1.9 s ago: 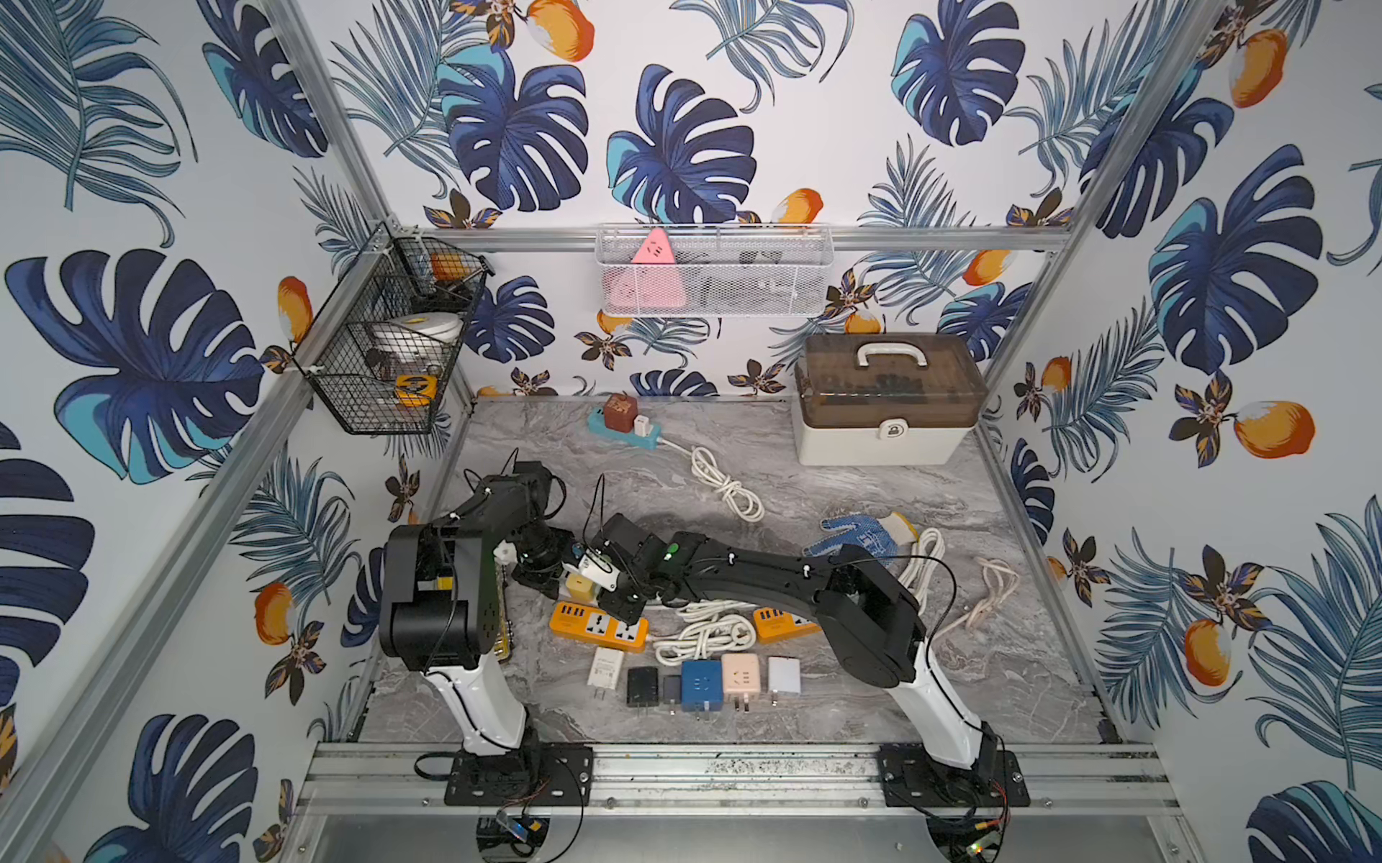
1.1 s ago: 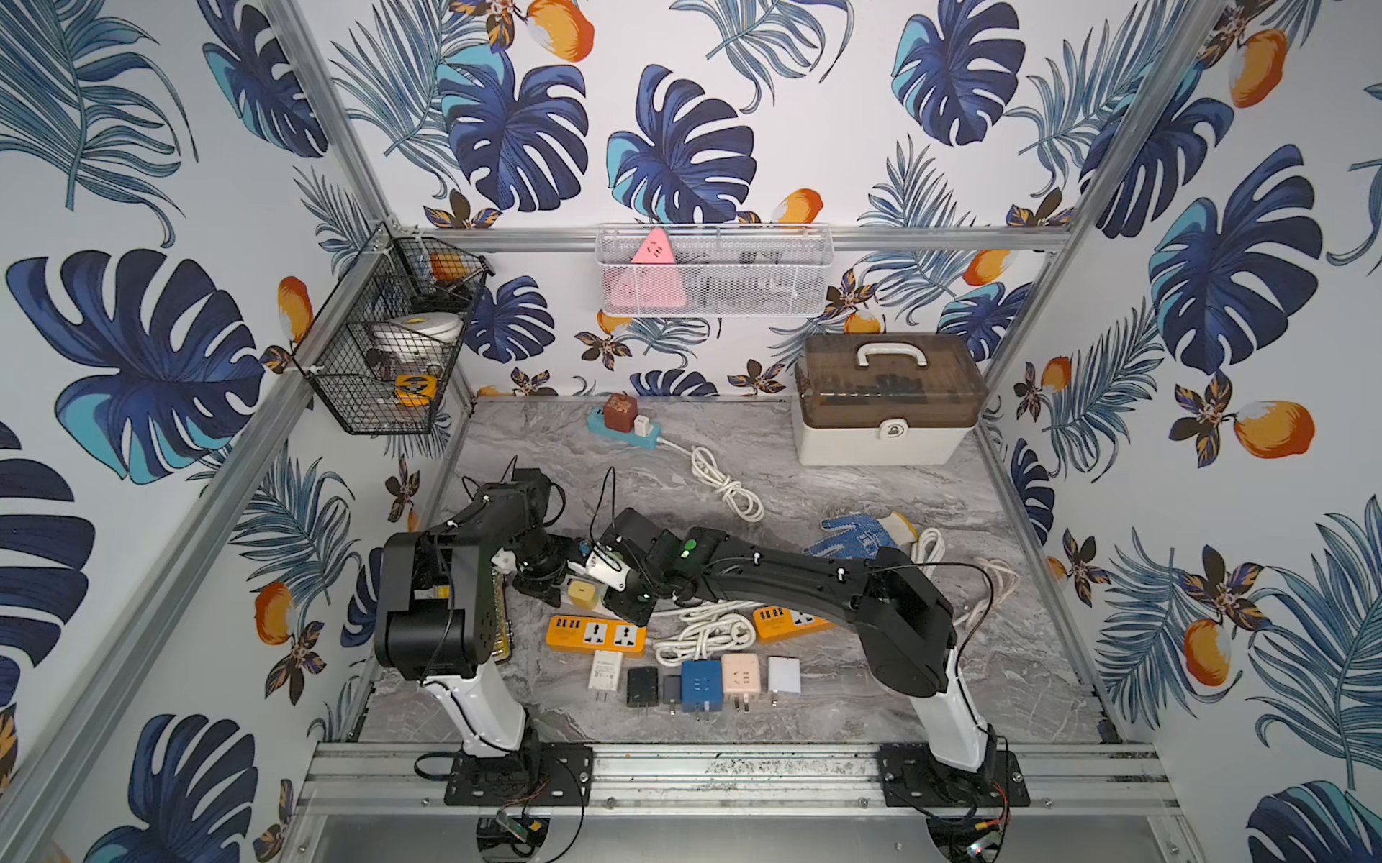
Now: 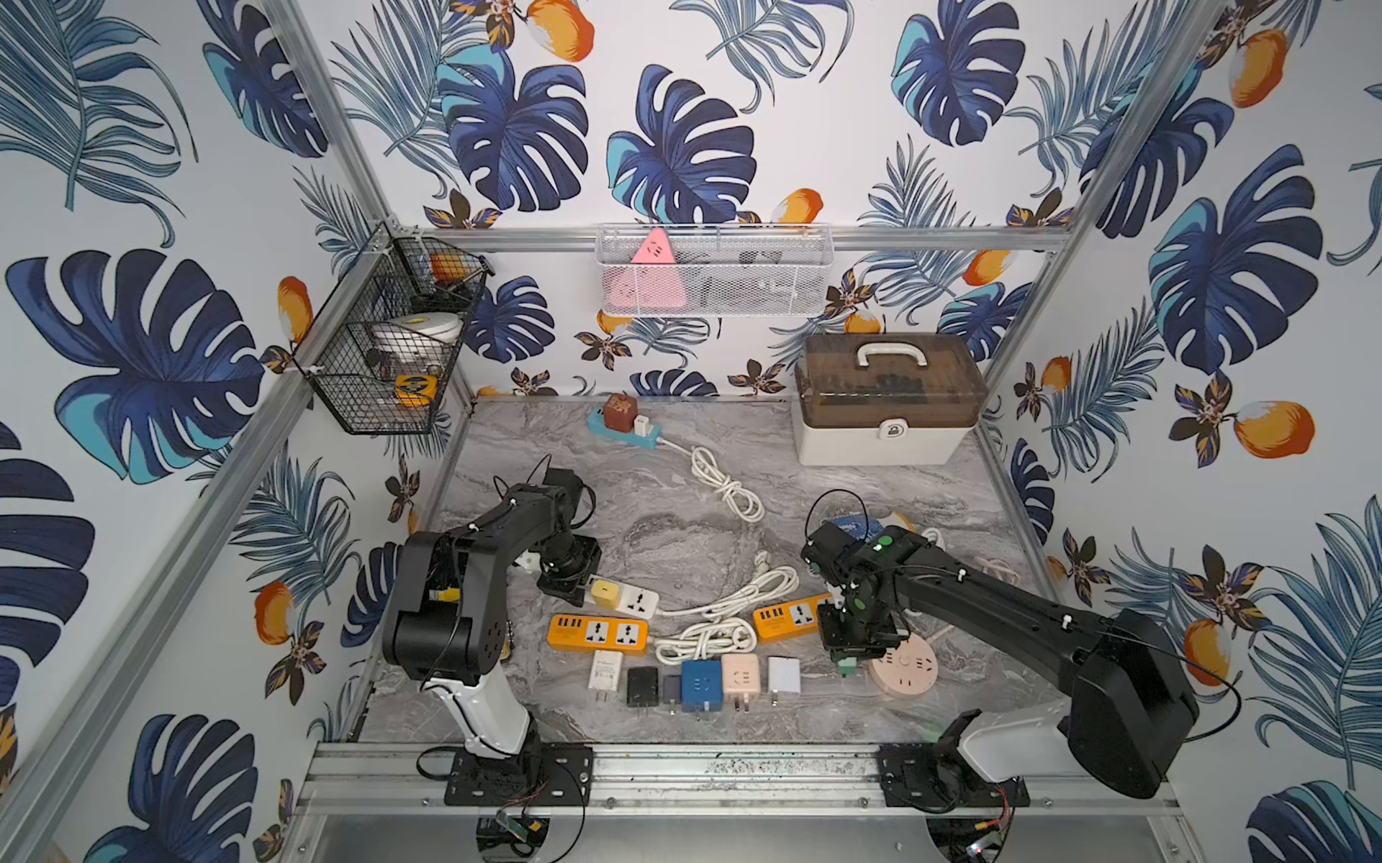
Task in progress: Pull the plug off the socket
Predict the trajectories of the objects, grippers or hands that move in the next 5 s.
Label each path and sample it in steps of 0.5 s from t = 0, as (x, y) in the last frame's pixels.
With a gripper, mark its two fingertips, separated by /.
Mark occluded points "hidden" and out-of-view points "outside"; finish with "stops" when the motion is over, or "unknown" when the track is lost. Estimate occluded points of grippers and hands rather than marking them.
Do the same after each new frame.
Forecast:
green plug adapter: (846, 665) (827, 677) (814, 674) (807, 668) stops
white power strip: (620, 598) (634, 596) stops
robot's left gripper: (583, 605)/(594, 580) (598, 605)/(609, 580) (605, 605)/(615, 580) stops
robot's right gripper: (834, 659)/(851, 659) (812, 683)/(829, 685) (799, 680)/(824, 683) (799, 657)/(834, 660) (717, 614)/(741, 590) (636, 625)/(648, 593) (629, 608)/(643, 577) (632, 604)/(638, 589) (634, 607)/(640, 592) (624, 588)/(631, 574) (777, 576)/(793, 573)

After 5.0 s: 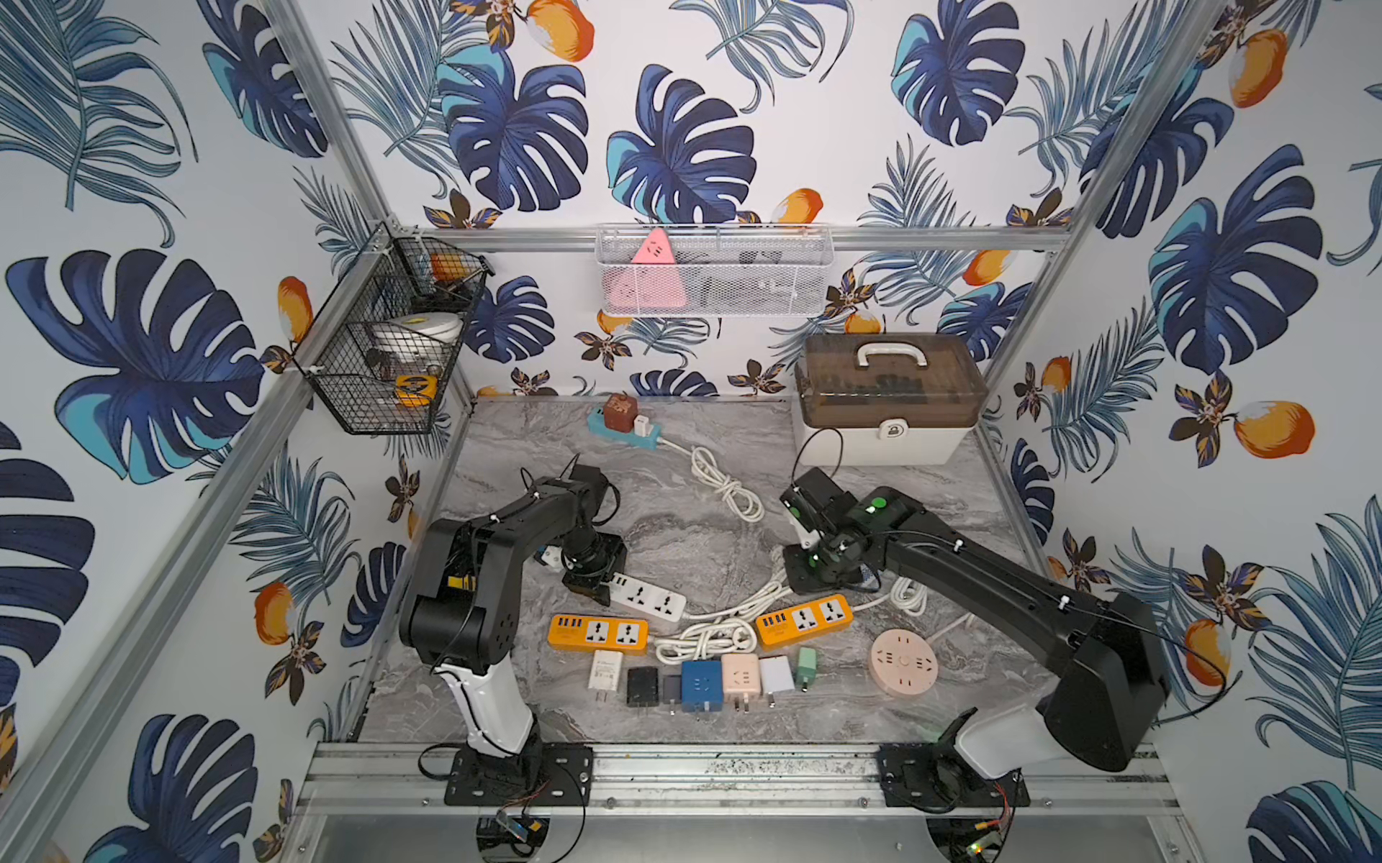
light blue power strip: (622, 431) (622, 431) (622, 431) (622, 431) (622, 431) (622, 431) (622, 431) (625, 431) (631, 453) (631, 469) (639, 476)
red-brown cube plug: (620, 412) (620, 412) (620, 412) (620, 412) (620, 412) (620, 412) (620, 412) (623, 412) (625, 434) (625, 451) (631, 458)
small white plug: (643, 425) (643, 425) (643, 425) (643, 425) (643, 425) (643, 425) (643, 425) (645, 426) (643, 453) (643, 469) (654, 472)
robot's left gripper: (608, 600)/(619, 576) (611, 605)/(622, 580) (622, 606)/(634, 581) (624, 606)/(636, 581) (618, 606)/(630, 581) (612, 610)/(628, 577) (601, 571)/(626, 534) (592, 561)/(621, 526) (585, 562)/(613, 527) (583, 566)/(609, 531) (579, 572)/(606, 537)
robot's right gripper: (791, 586)/(807, 583) (833, 675)/(851, 677) (821, 683)/(838, 686) (820, 681)/(846, 685) (803, 617)/(837, 619) (715, 497)/(748, 491) (691, 481)/(722, 476) (696, 483)/(714, 477) (699, 525)/(702, 522) (723, 531)/(726, 528) (740, 520)/(742, 516)

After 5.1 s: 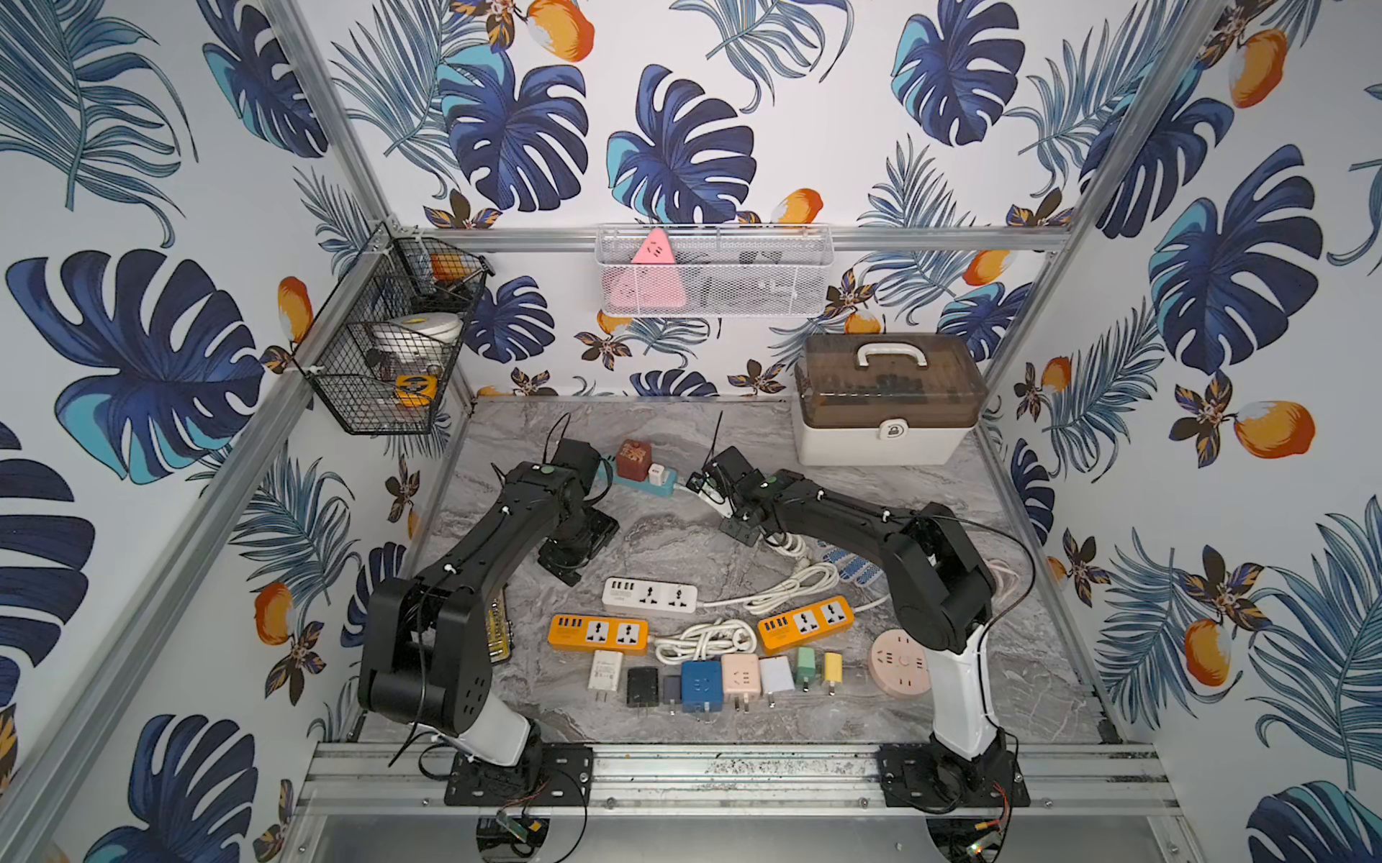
light blue power strip: (641, 477) (647, 489) (663, 503) (661, 501) (661, 501) (659, 503) (652, 514) (637, 530) (615, 550) (608, 556) (605, 557)
red-brown cube plug: (633, 460) (641, 471) (661, 485) (659, 483) (659, 483) (657, 486) (648, 497) (631, 514) (605, 535) (597, 543) (594, 545)
small white plug: (656, 472) (662, 486) (687, 496) (685, 492) (685, 492) (683, 494) (676, 507) (659, 524) (633, 546) hidden hidden
robot's left gripper: (579, 576)/(606, 541) (577, 582)/(604, 549) (582, 575)/(608, 541) (595, 543)/(614, 504) (616, 524)/(622, 480) (630, 521)/(633, 482) (635, 522)/(636, 504) (607, 540)/(611, 517) (581, 560)/(587, 536) (574, 567)/(581, 543) (573, 567)/(581, 544)
robot's right gripper: (743, 515)/(745, 511) (754, 524)/(755, 520) (783, 524)/(784, 519) (740, 501)/(754, 473) (711, 508)/(731, 480) (711, 521)/(737, 489) (712, 523)/(738, 492) (694, 537)/(714, 508) (651, 562)/(665, 533) (624, 571)/(637, 542) (620, 561)/(624, 552)

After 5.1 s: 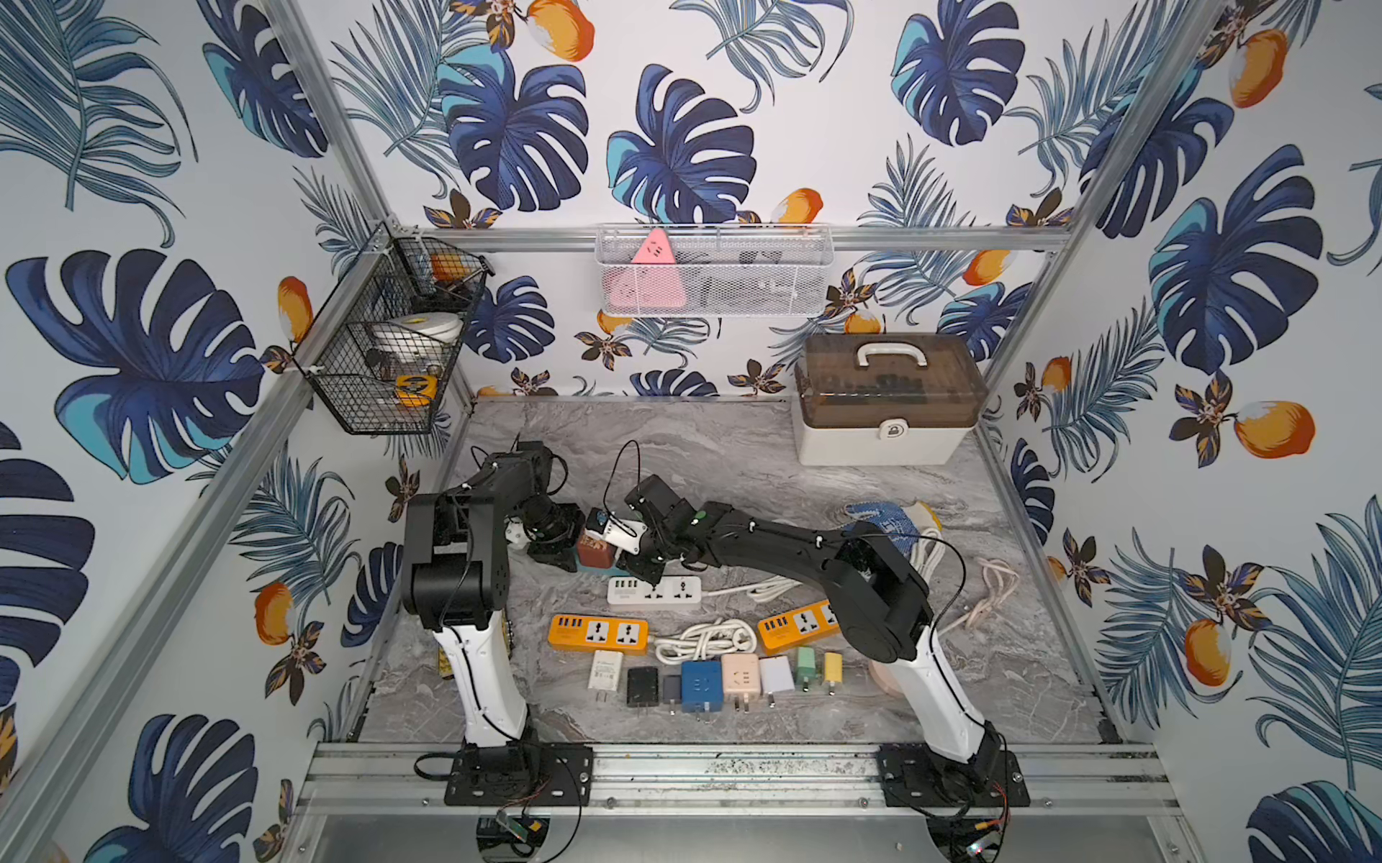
red-brown cube plug: (594, 546) (596, 544) (597, 544) (599, 544) (600, 544) (600, 544) (599, 544) (594, 543) (600, 523) (629, 500) (661, 519)
robot's right gripper: (620, 562)/(625, 551) (630, 527)/(636, 515) (673, 510)/(685, 510) (680, 532)/(695, 537) (674, 512)/(700, 517) (622, 561)/(647, 521) (594, 569)/(612, 532) (598, 562)/(610, 535) (597, 536)/(612, 512) (618, 495)/(642, 488) (643, 513)/(668, 524)

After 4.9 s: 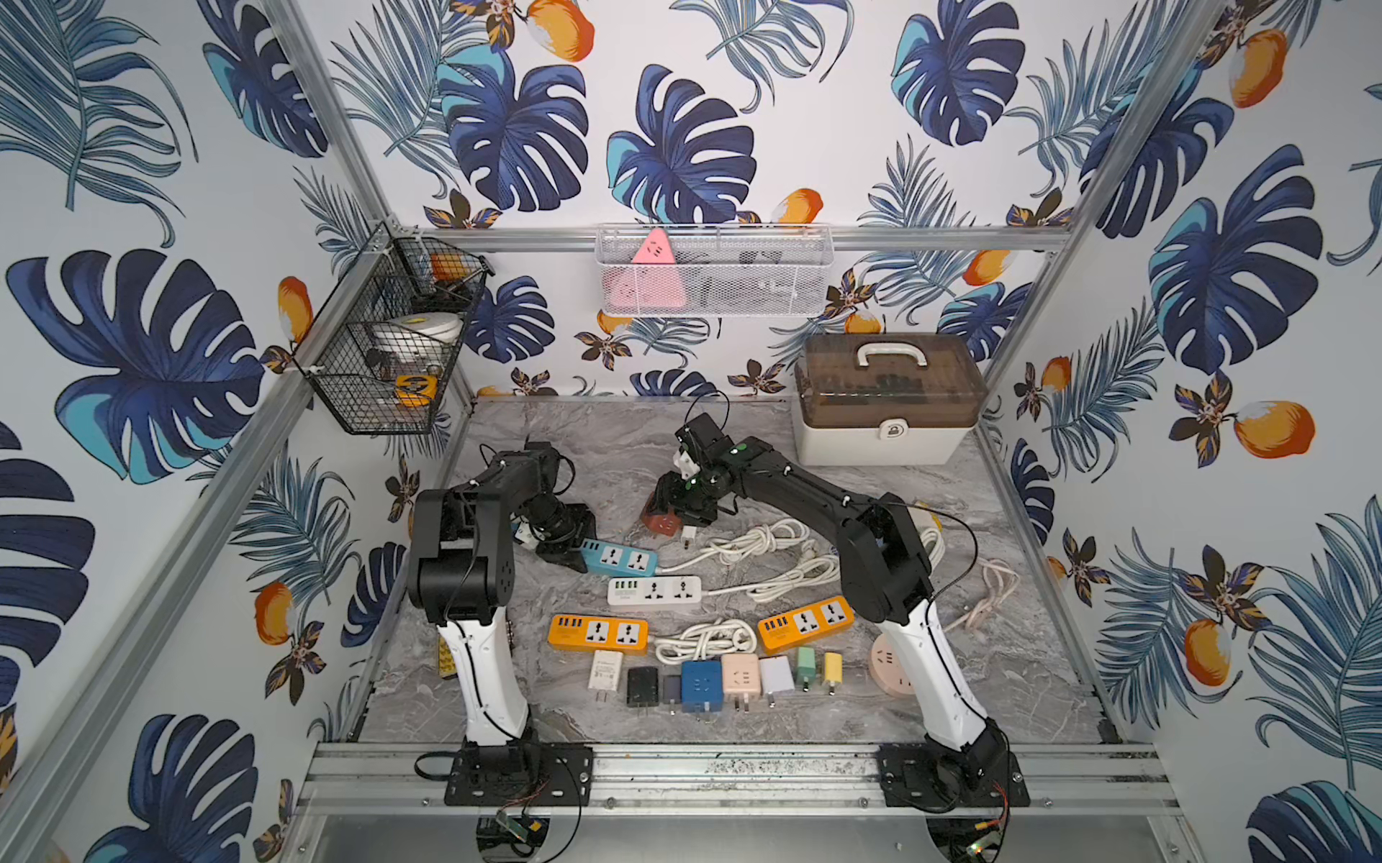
robot's left gripper: (586, 572)/(595, 548) (588, 572)/(597, 549) (590, 573)/(598, 549) (590, 573)/(598, 549) (586, 573)/(602, 536) (567, 538)/(592, 493) (561, 502)/(598, 459) (515, 532)/(569, 503) (528, 541)/(583, 537) (534, 526)/(586, 523) (540, 524)/(591, 522)
robot's right gripper: (647, 512)/(673, 521) (648, 521)/(673, 535) (644, 518)/(671, 538) (638, 508)/(672, 532) (650, 482)/(694, 505) (685, 457)/(737, 470) (806, 443)/(861, 457) (881, 508)/(944, 517) (884, 535)/(943, 539) (872, 534)/(927, 537) (864, 532)/(917, 534)

